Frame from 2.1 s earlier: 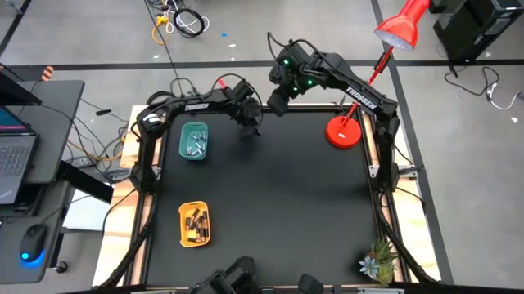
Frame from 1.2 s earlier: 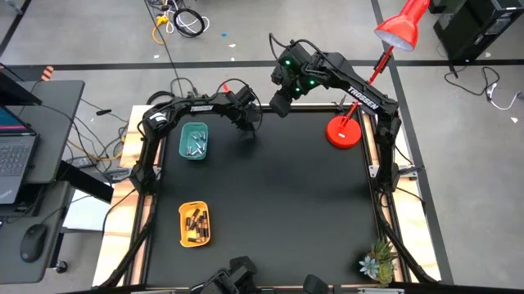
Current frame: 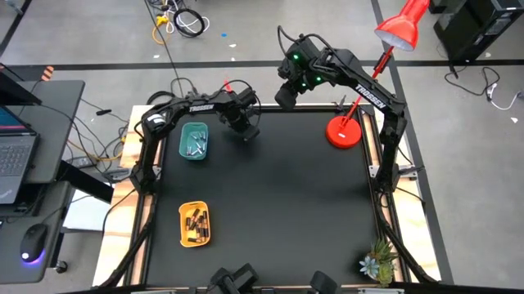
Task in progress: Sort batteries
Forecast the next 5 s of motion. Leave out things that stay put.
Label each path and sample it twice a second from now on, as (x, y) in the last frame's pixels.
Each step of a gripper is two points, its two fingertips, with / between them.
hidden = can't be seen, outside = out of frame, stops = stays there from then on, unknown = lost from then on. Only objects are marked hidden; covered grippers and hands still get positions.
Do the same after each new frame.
black and copper battery: (246, 136) hidden hidden hidden hidden (197, 206) (200, 217) stops
robot's left gripper: (243, 134)/(247, 137) (242, 136)/(246, 139) (239, 138)/(240, 139) (234, 130)/(235, 132) (207, 176)/(207, 177) (198, 212)/(199, 212) (194, 217)/(200, 219) (203, 179)/(204, 181) (177, 142)/(177, 143) (177, 143)/(177, 143) (183, 145)/(183, 146)
robot's right gripper: (278, 95)/(282, 89) (277, 96)/(281, 90) (276, 95)/(281, 89) (273, 92)/(278, 85) (267, 84)/(271, 77) (248, 84)/(252, 78) (250, 93)/(254, 87) (266, 85)/(268, 79) (315, 115)/(315, 113) (338, 127)/(338, 125) (335, 130)/(335, 129)

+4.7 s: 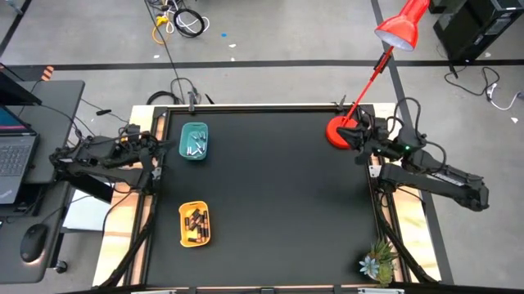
robot's left gripper: (177, 143)/(178, 143) (192, 149)/(192, 150) (205, 164)/(205, 165) (204, 161)/(204, 162) stops
robot's right gripper: (336, 130)/(336, 128) (335, 131)/(335, 129) (335, 131)/(335, 129) (335, 142)/(335, 140) (329, 150)/(329, 148) (328, 165)/(327, 163) stops

